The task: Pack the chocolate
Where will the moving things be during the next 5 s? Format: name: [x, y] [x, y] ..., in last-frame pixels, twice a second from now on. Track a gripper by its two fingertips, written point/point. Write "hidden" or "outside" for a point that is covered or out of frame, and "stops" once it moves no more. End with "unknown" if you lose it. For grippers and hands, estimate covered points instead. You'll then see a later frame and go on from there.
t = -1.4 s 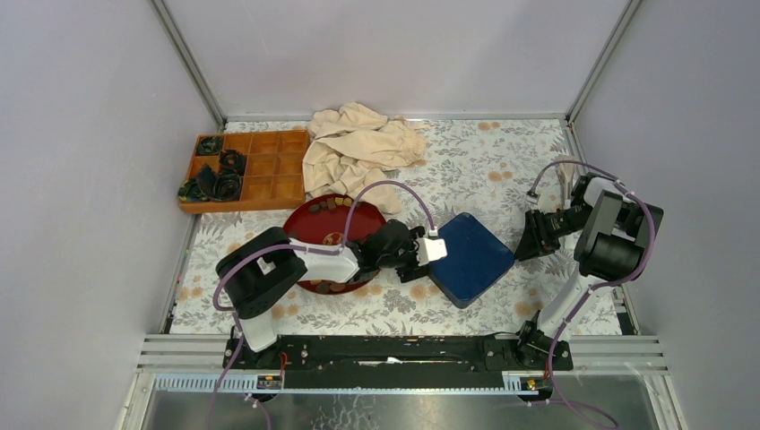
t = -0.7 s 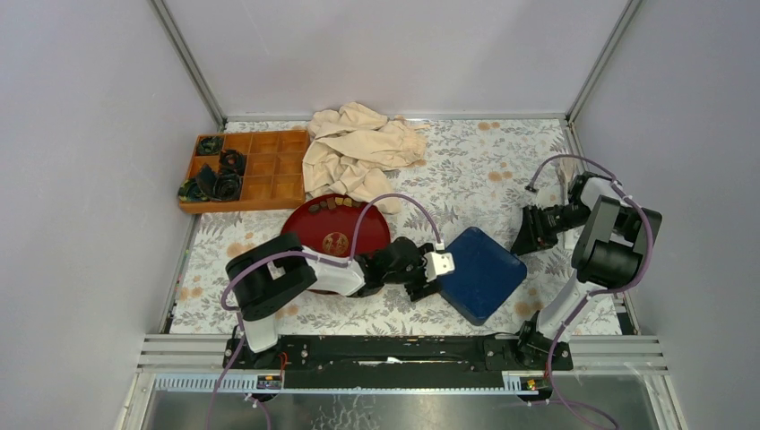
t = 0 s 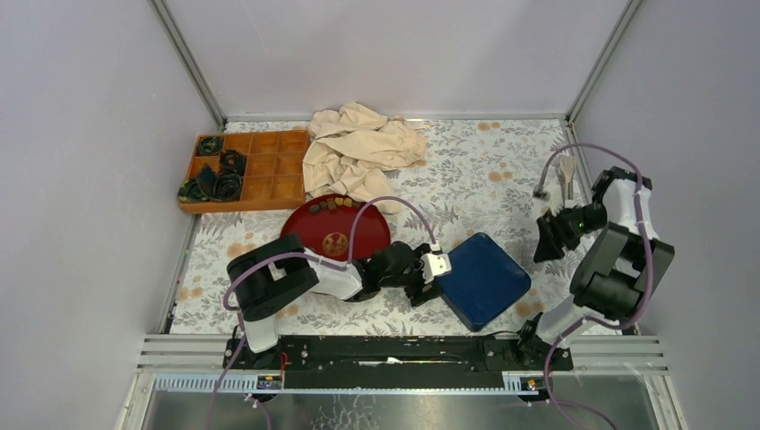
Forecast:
blue square lidded tin: [482, 280] [474, 271] [465, 262] [461, 256] [461, 255] [461, 255] [461, 249] [463, 245] [462, 245] [460, 252] [458, 259]
robot's left gripper: [432, 270]/[439, 296] [433, 262]/[442, 291] [418, 256]/[426, 285] [416, 255]/[424, 284] [416, 255]/[424, 283] [418, 253]/[426, 282] [422, 251]/[430, 279] [424, 250]/[431, 278] [419, 253]/[429, 277] [407, 241]/[420, 256] [399, 230]/[414, 243]
robot's right gripper: [534, 260]/[542, 251] [523, 298]/[527, 270] [499, 261]/[506, 234] [512, 245]/[523, 239] [504, 245]/[512, 247] [503, 242]/[511, 245] [499, 243]/[506, 247] [505, 233]/[512, 236] [497, 216]/[503, 216] [492, 232]/[494, 231] [517, 231]/[521, 228]

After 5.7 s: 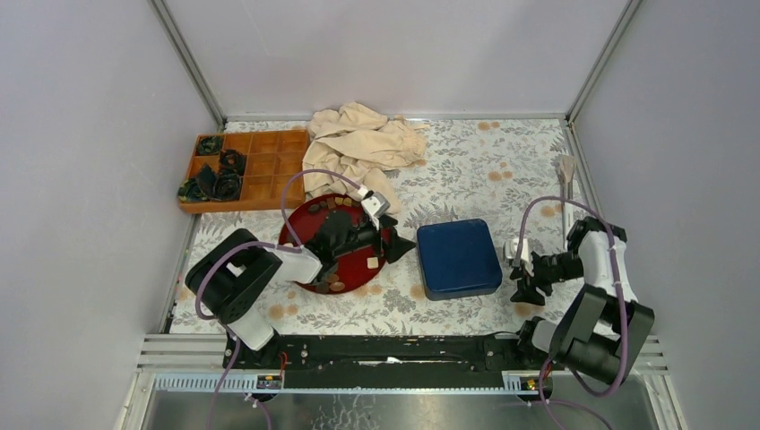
blue square lidded tin: [458, 259] [458, 259] [457, 258] [437, 248] [432, 246] [432, 246] [432, 245] [434, 242] [435, 240] stops
robot's left gripper: [399, 222]/[416, 242] [398, 217]/[414, 235] [390, 234]/[406, 247] [384, 258]/[399, 266] [389, 272]/[408, 290] [393, 269]/[412, 287] [396, 268]/[415, 285] [400, 264]/[418, 279] [399, 259]/[416, 273] stops
robot's right gripper: [511, 300]/[510, 279] [518, 266]/[521, 244] [500, 285]/[502, 274] [472, 270]/[473, 254] [488, 288]/[478, 262] [483, 298]/[474, 279] [477, 289]/[469, 271] [475, 288]/[466, 271] [481, 280]/[472, 264] stops

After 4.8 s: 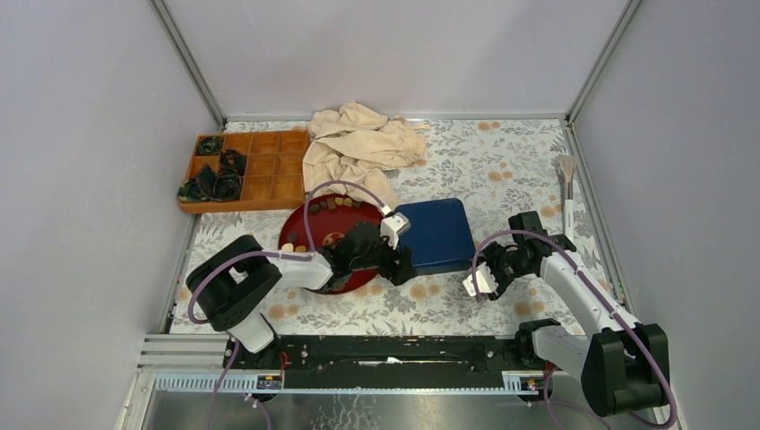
robot's left gripper: [402, 259]/[419, 274] [403, 258]/[420, 273] [397, 235]/[415, 252] [390, 186]/[409, 193] [401, 197]/[417, 205] [401, 214]/[415, 220] [406, 223]/[421, 227] stops
robot's right gripper: [483, 278]/[473, 260] [484, 272]/[473, 254] [484, 272]/[474, 252] [483, 249]/[485, 247] [474, 240]/[475, 240] [486, 232]/[493, 227] [463, 282]/[458, 248] [461, 269]/[461, 242] [460, 255]/[463, 229] [463, 246]/[468, 227] [467, 230]/[477, 207]

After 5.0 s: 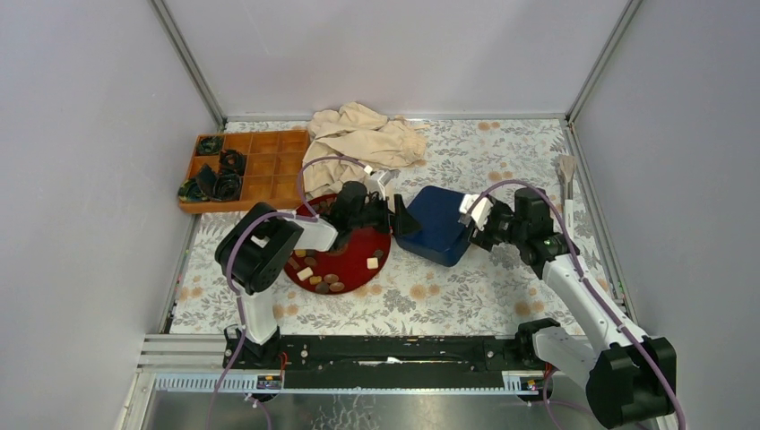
robot's left gripper: [405, 222]/[422, 225] [410, 227]/[424, 231] [405, 220]/[421, 223] [410, 220]/[425, 223] [410, 219]/[425, 221] [408, 217]/[424, 219] [404, 211]/[422, 213] [392, 204]/[410, 209] [377, 211]/[391, 236] [390, 220]/[399, 247] [392, 224]/[402, 249]
robot's right gripper: [466, 231]/[475, 209] [487, 213]/[505, 195] [479, 215]/[488, 221] [478, 218]/[485, 227] [475, 216]/[478, 223] [472, 213]/[473, 220] [466, 225]/[467, 234] [464, 226]/[465, 235] [464, 223]/[465, 232] stops

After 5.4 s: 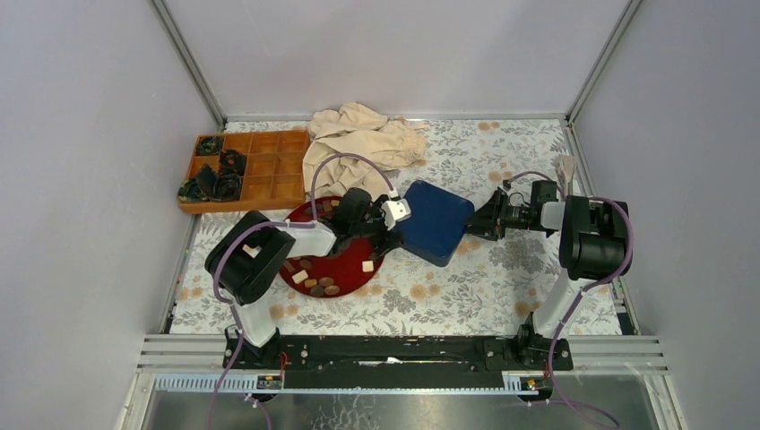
blue square lidded tin: [433, 223] [434, 220] [435, 218] [435, 216] [436, 215] [437, 215] [438, 215] [441, 214] [441, 209] stops
robot's right gripper: [462, 221]/[464, 229] [460, 221]/[462, 229] [459, 221]/[461, 228] [456, 223]/[458, 231] [449, 232]/[450, 242] [447, 235]/[449, 244] [447, 235]/[450, 243] [453, 232]/[456, 239] [463, 229]/[468, 237] [466, 215]/[471, 223] [467, 219]/[469, 226]

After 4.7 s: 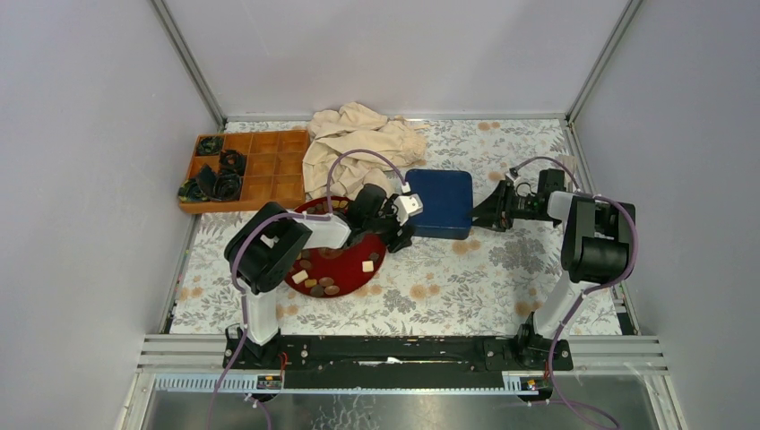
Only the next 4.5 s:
blue square lidded tin: [438, 204] [445, 210] [449, 219] [450, 218] [448, 215] [452, 217] [455, 220] [453, 223] [454, 225] [460, 233]
robot's left gripper: [404, 224]/[413, 244] [406, 226]/[415, 246] [408, 231]/[416, 252] [408, 224]/[417, 249] [408, 221]/[417, 243] [410, 224]/[418, 245] [412, 226]/[420, 248] [409, 225]/[418, 249] [410, 226]/[419, 250] [418, 229]/[425, 253]
robot's right gripper: [467, 214]/[471, 222] [470, 226]/[472, 231] [477, 222]/[486, 227] [476, 213]/[483, 220] [476, 208]/[478, 215] [478, 213]/[476, 218] [480, 218]/[478, 223] [480, 226]/[477, 233] [478, 224]/[476, 229] [485, 214]/[484, 214]

